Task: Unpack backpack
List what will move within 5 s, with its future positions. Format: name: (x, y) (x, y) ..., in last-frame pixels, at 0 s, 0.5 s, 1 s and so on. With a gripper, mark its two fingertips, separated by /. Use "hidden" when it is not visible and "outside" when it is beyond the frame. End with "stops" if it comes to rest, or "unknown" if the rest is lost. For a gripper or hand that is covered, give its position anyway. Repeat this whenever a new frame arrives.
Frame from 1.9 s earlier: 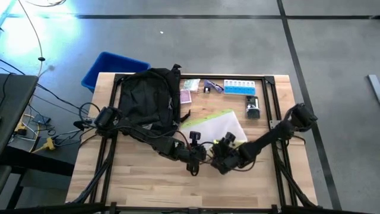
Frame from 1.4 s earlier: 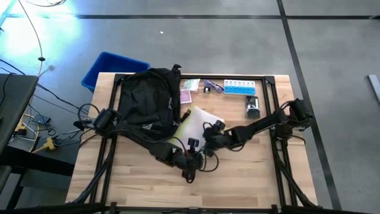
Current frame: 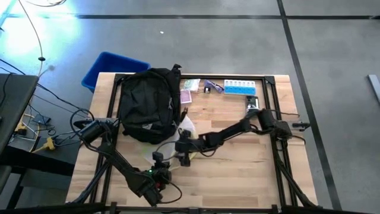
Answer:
translucent zip pouch with yellow-green trim: (173, 143) (175, 143) (176, 143) (176, 143) (175, 144) (176, 145) (188, 143) (200, 141) (198, 144) (196, 148) (196, 153)
blue and white pill organizer: (239, 87) (239, 87) (239, 87) (239, 87) (239, 87) (239, 87) (239, 87) (239, 87) (232, 95) (229, 98) (229, 98)
robot's left gripper: (171, 163)/(171, 163) (171, 162)/(171, 162) (171, 162)/(171, 162) (171, 163)/(171, 163) (171, 164)/(171, 164) (171, 166)/(171, 166) (183, 161)/(183, 161) (185, 148)/(185, 148) (182, 154)/(182, 154) (180, 160)/(180, 160) (177, 166)/(177, 166)
robot's right gripper: (174, 156)/(175, 144) (181, 157)/(181, 151) (203, 167)/(203, 160) (187, 103)/(190, 98) (181, 101)/(187, 95) (203, 110)/(208, 97) (233, 111)/(239, 101) (231, 83)/(239, 76) (227, 92)/(235, 86) (217, 100)/(225, 93) (209, 112)/(218, 105)

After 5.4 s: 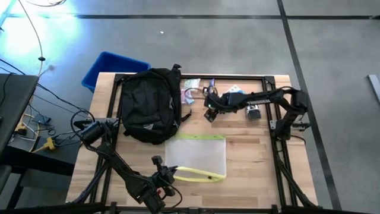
translucent zip pouch with yellow-green trim: (195, 158) (195, 158) (196, 158) (198, 160) (197, 160) (194, 159) (193, 159) (184, 155) (185, 155) (192, 146) (194, 142)
blue and white pill organizer: (229, 98) (229, 98) (227, 117) (234, 125) stops
robot's left gripper: (178, 166)/(178, 166) (178, 166)/(178, 166) (178, 166)/(178, 166) (179, 165)/(179, 165) (175, 160)/(175, 160) (172, 151)/(172, 151) (168, 152)/(168, 152) (171, 171)/(171, 171) (182, 159)/(182, 159) stops
robot's right gripper: (210, 112)/(218, 104) (218, 103)/(219, 101) (216, 130)/(216, 129) (232, 136)/(232, 135) (238, 130)/(241, 126) (212, 158)/(212, 151) (220, 190)/(219, 182) (203, 151)/(205, 144) (205, 143)/(207, 136) (225, 137)/(229, 130) (222, 171)/(222, 163)

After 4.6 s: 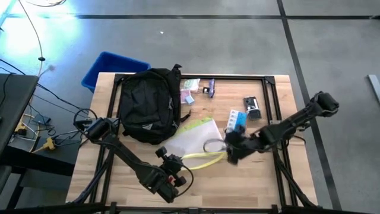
translucent zip pouch with yellow-green trim: (194, 143) (194, 141) (194, 139) (194, 136) (195, 135) (195, 135) (193, 136) (191, 144) (196, 141) stops
blue and white pill organizer: (235, 127) (235, 127) (235, 127) (235, 127) (235, 127) (235, 133) (235, 145) (236, 146) (236, 146) (236, 148) (235, 157)
robot's left gripper: (182, 157)/(182, 157) (182, 158)/(182, 158) (186, 171)/(186, 171) (189, 158)/(189, 158) (179, 150)/(179, 150) (177, 150)/(177, 150) (177, 137)/(179, 139) (171, 142)/(173, 146) (189, 154)/(191, 161) (220, 162)/(221, 169) (224, 153)/(225, 160)
robot's right gripper: (222, 148)/(224, 141) (220, 164)/(221, 156) (207, 144)/(209, 137) (211, 174)/(208, 165) (232, 137)/(237, 131) (229, 143)/(234, 138) (230, 154)/(234, 148) (242, 156)/(247, 150) (242, 151)/(247, 145) (237, 158)/(241, 153) (238, 171)/(243, 165)

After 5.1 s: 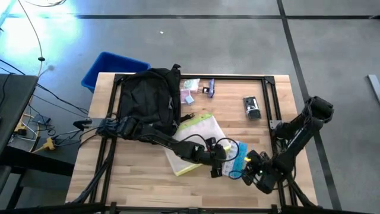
blue and white pill organizer: (235, 159) (234, 158) (231, 160) (227, 162) (226, 162) (227, 159) (228, 159) (228, 159) (232, 161) stops
robot's left gripper: (224, 154)/(225, 160) (224, 153)/(225, 159) (224, 156)/(225, 162) (219, 154)/(220, 160) (214, 158)/(215, 163) (214, 159)/(215, 162) (216, 159)/(217, 162) (216, 159)/(216, 162) (216, 159)/(216, 162) (220, 159)/(220, 162) (221, 159)/(221, 160)
robot's right gripper: (242, 170)/(246, 165) (235, 165)/(238, 164) (230, 166)/(233, 164) (232, 168)/(235, 165) (232, 164)/(237, 163) (232, 162)/(236, 160) (234, 160)/(238, 158) (236, 162)/(240, 160) (239, 164)/(243, 163) stops

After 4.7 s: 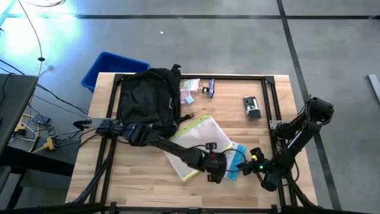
translucent zip pouch with yellow-green trim: (197, 147) (197, 147) (195, 147) (194, 146) (191, 147) (189, 150) (189, 150) (189, 148) (189, 147) (192, 141) (196, 138)
blue and white pill organizer: (233, 161) (233, 161) (232, 158) (231, 155) (231, 155) (234, 163) (237, 168) (238, 170) (239, 171) (232, 176) (221, 171)
robot's left gripper: (220, 159)/(220, 162) (224, 163)/(224, 164) (221, 161)/(221, 161) (221, 162)/(221, 162) (222, 163)/(222, 163) (208, 163)/(208, 163) (186, 170)/(186, 173) (190, 173)/(189, 180) (185, 171)/(185, 176) (192, 159)/(192, 159) (196, 153)/(196, 153)
robot's right gripper: (237, 165)/(241, 164) (237, 165)/(241, 164) (236, 165)/(240, 163) (232, 159)/(236, 158) (229, 158)/(232, 157) (237, 167)/(239, 165) (246, 177)/(246, 173) (244, 177)/(244, 172) (244, 177)/(244, 173) (238, 182)/(239, 179) (223, 175)/(224, 173)

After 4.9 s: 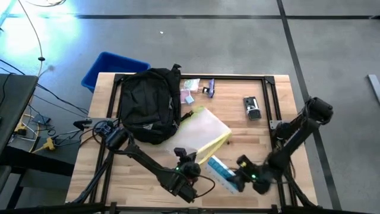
translucent zip pouch with yellow-green trim: (196, 138) (198, 141) (195, 141) (199, 142) (201, 142) (204, 143) (205, 145) (199, 145) (198, 143) (193, 143) (188, 142)
blue and white pill organizer: (223, 174) (210, 157) (208, 153) (212, 154) (215, 155) (207, 153) (205, 150) (207, 149) (212, 147) (208, 145) (201, 142)
robot's left gripper: (196, 153)/(196, 153) (196, 158)/(196, 158) (196, 158)/(196, 158) (196, 158)/(196, 158) (196, 158)/(196, 158) (197, 158)/(197, 158) (197, 159)/(197, 159) (200, 161)/(200, 161) (195, 158)/(195, 158) stops
robot's right gripper: (227, 178)/(228, 175) (211, 160)/(213, 158) (208, 158)/(212, 150) (219, 164)/(224, 152) (233, 176)/(238, 165) (210, 181)/(212, 170) (205, 182)/(206, 170) (198, 170)/(201, 157) (208, 173)/(212, 162) (197, 151)/(202, 141) (186, 156)/(189, 146)

